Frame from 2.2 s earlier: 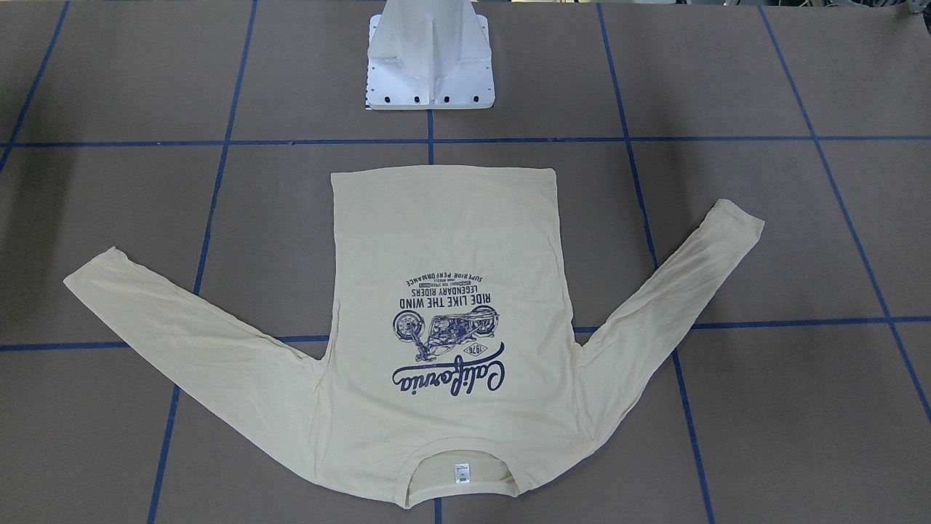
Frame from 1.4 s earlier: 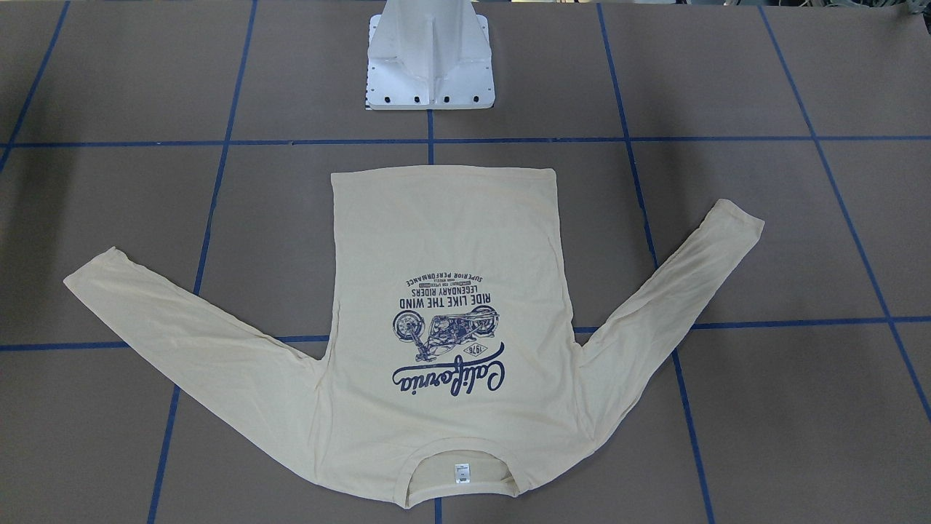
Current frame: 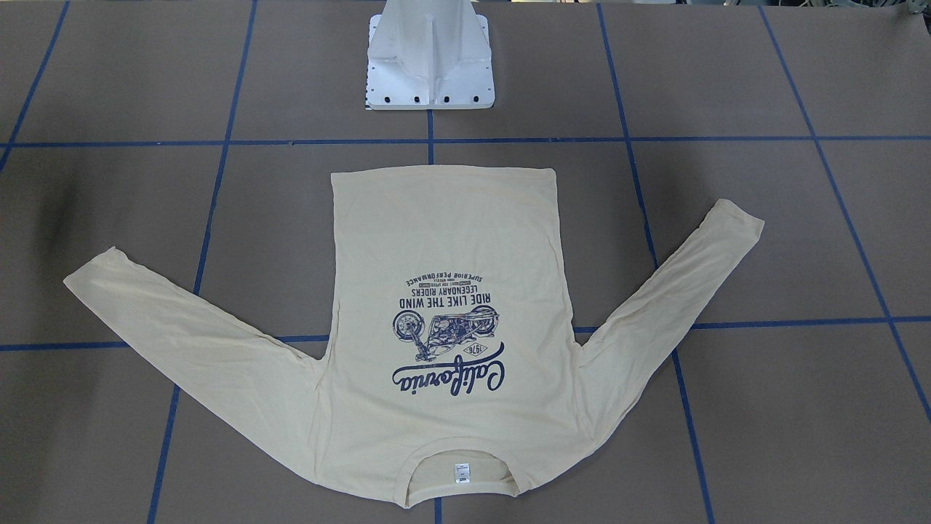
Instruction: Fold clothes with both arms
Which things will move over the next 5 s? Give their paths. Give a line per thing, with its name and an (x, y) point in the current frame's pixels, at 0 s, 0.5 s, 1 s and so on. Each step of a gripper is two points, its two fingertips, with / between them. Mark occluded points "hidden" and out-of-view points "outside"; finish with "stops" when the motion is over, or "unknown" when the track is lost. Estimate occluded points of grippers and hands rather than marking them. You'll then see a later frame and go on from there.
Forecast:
robot's right gripper: outside (63, 282)/(8, 296) (88, 281)/(36, 293) (102, 275)/(51, 286) (103, 275)/(52, 285) (106, 272)/(55, 283) (111, 271)/(63, 281) (107, 273)/(78, 280) (102, 273)/(100, 273) (108, 271)/(107, 271) (161, 303)/(159, 304)

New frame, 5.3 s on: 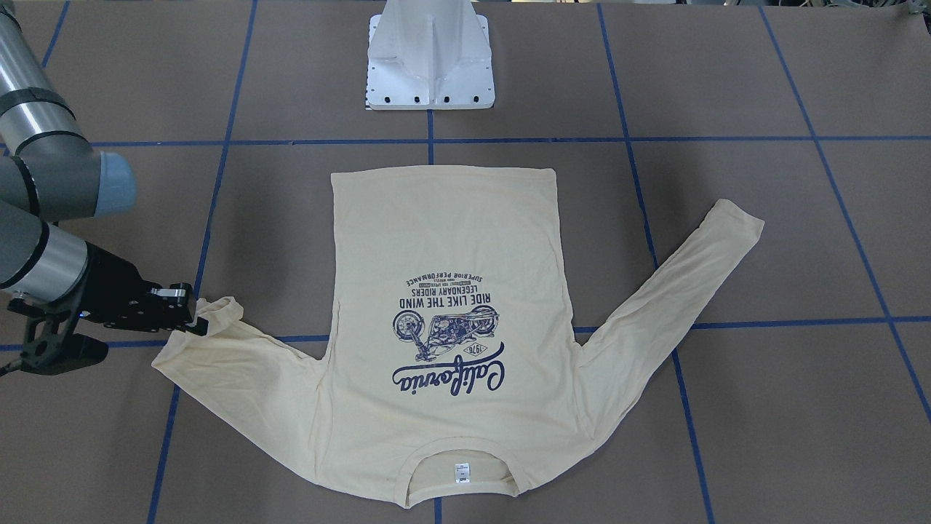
cream long-sleeve printed shirt: (454, 344) (461, 342) (469, 340) (477, 338) stops
robot's left gripper: outside outside outside outside outside outside outside outside outside outside/(904, 269) (851, 248)/(805, 247)
robot's right gripper: (203, 328)/(202, 328) (286, 358)/(284, 359) (387, 366)/(385, 367) (492, 358)/(490, 359) (518, 364)/(516, 365) (524, 372)/(522, 373) (546, 373)/(545, 373) (562, 385)/(541, 391) (604, 367)/(538, 382) (557, 346)/(489, 357) (418, 317)/(352, 321)

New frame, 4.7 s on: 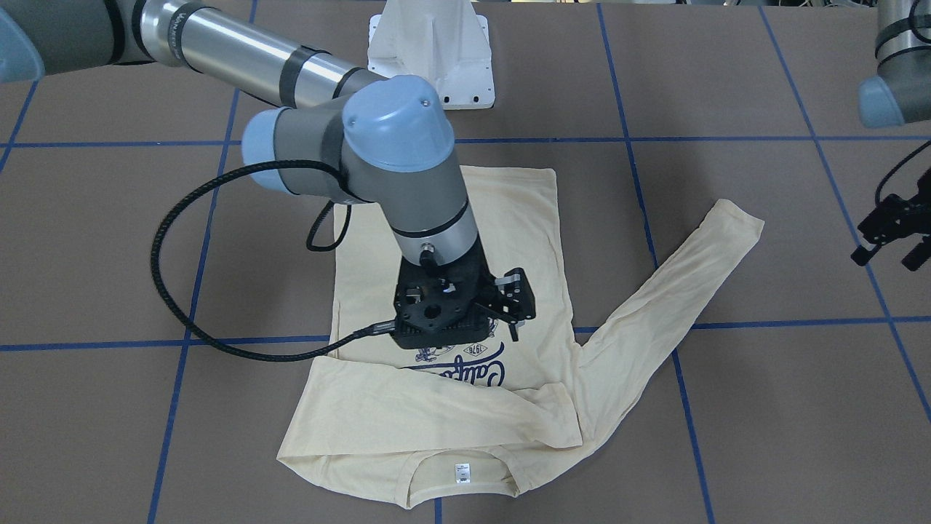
robot's left gripper: (906, 268)/(858, 263) (823, 236)/(779, 238) (783, 216)/(743, 226) (773, 212)/(734, 225) (774, 214)/(736, 227) (766, 213)/(730, 225) (760, 215)/(729, 225) (758, 216)/(729, 225) (756, 215)/(728, 225) (753, 216)/(728, 224) (749, 217)/(728, 224)
robot's right gripper: (510, 336)/(441, 343) (353, 294)/(286, 299) (276, 249)/(208, 254) (268, 243)/(201, 249) stops

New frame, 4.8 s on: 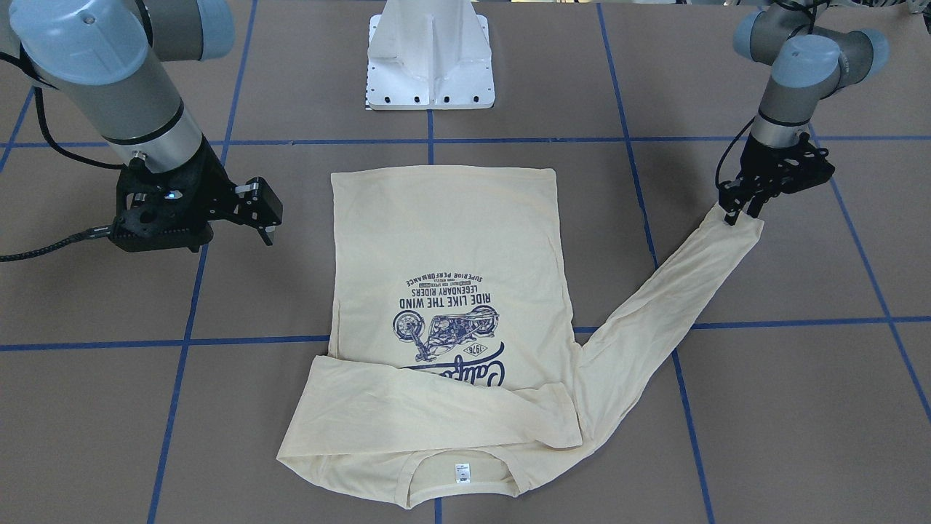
cream long-sleeve printed shirt: (479, 338) (479, 338) (478, 338) (475, 339) (472, 340) (466, 341) (454, 342) (447, 342) stops
robot's left gripper: (751, 216)/(728, 224) (743, 219)/(731, 223) (735, 220)/(732, 221) (714, 209)/(713, 209) (705, 233)/(704, 233) (655, 287)/(655, 287) (517, 270)/(516, 270) (399, 261)/(399, 261) (392, 309)/(391, 310) (366, 288)/(364, 288) (383, 278)/(349, 284)
robot's right gripper: (270, 241)/(202, 247) (270, 241)/(202, 247) (269, 241)/(201, 247) (264, 239)/(197, 246) (252, 236)/(185, 242) (218, 222)/(153, 225) (179, 220)/(114, 218) (159, 222)/(95, 218) stops

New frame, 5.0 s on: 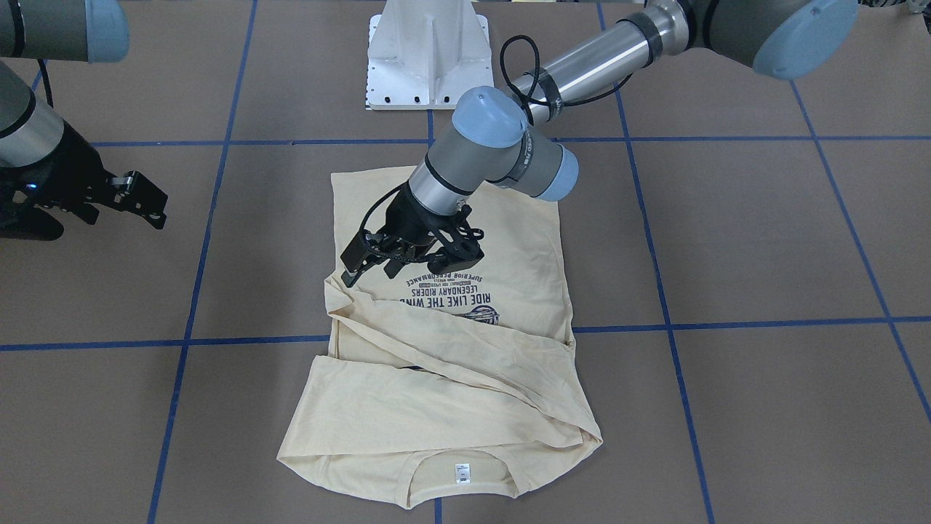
robot's left gripper: (382, 278)/(349, 284) (455, 275)/(416, 280) (534, 242)/(497, 241) (555, 228)/(518, 225) stops
robot's right gripper: (162, 224)/(99, 219) (188, 216)/(126, 215) (256, 197)/(205, 198) (299, 179)/(254, 180) (340, 170)/(296, 172) (363, 176)/(321, 176) (360, 179)/(317, 178) (360, 178)/(320, 176) (359, 178)/(325, 176) (355, 178)/(329, 177) (348, 177)/(339, 177)

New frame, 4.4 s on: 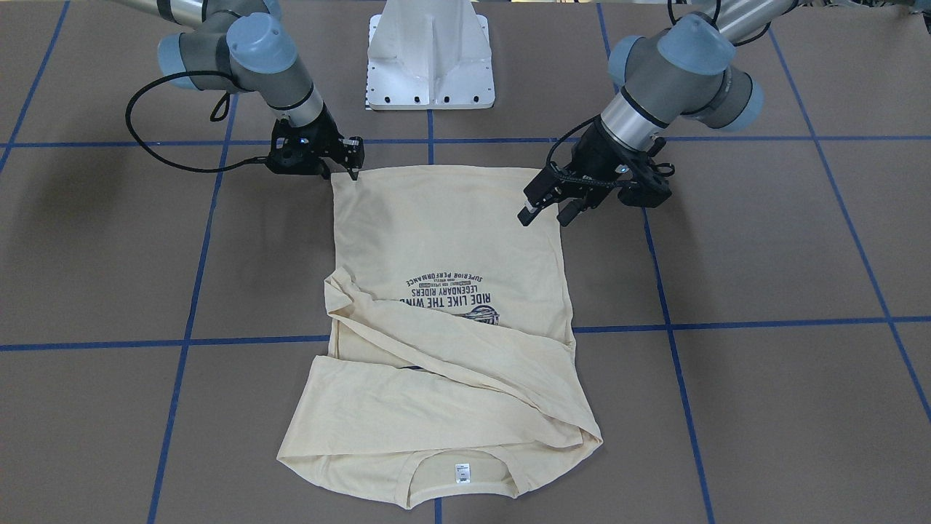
robot's left gripper: (558, 225)/(522, 223) (558, 224)/(522, 223) (558, 224)/(522, 222) (580, 204)/(545, 202) (565, 195)/(529, 198) (551, 182)/(513, 187) (553, 178)/(514, 186) (562, 180)/(523, 189) stops
robot's right gripper: (355, 178)/(329, 177) (350, 178)/(337, 177) (347, 174)/(346, 174) (352, 165)/(352, 165) stops

